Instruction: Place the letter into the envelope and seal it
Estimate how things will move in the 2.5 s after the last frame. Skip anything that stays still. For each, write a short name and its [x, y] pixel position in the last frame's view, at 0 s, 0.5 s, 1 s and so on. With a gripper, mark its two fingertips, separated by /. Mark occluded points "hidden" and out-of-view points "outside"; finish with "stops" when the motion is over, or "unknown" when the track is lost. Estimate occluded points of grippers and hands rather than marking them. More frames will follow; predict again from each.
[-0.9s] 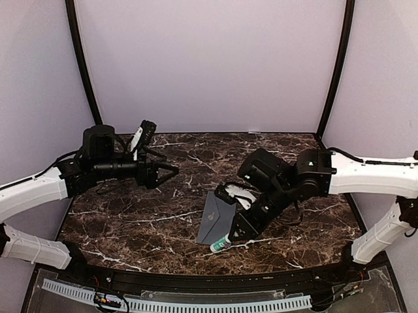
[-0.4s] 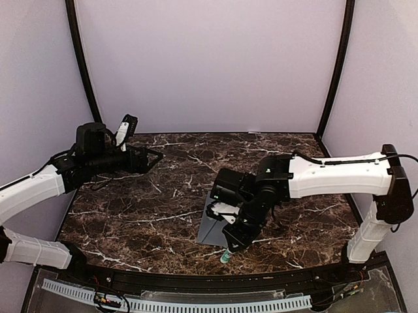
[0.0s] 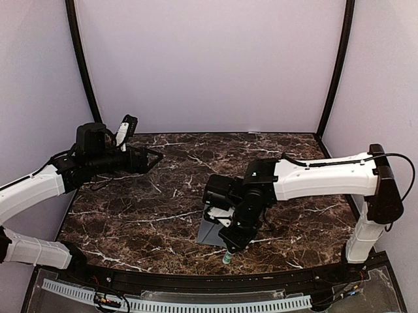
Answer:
robot's left gripper: [145, 153]/[162, 156] [146, 154]/[163, 157] [144, 155]/[161, 154] [101, 163]/[119, 156] [89, 175]/[109, 171] [97, 168]/[117, 170]
robot's right gripper: [231, 251]/[236, 247] [225, 257]/[236, 245] [203, 243]/[224, 224] [260, 161]/[281, 162] [317, 159]/[338, 165] [321, 171]/[342, 174]

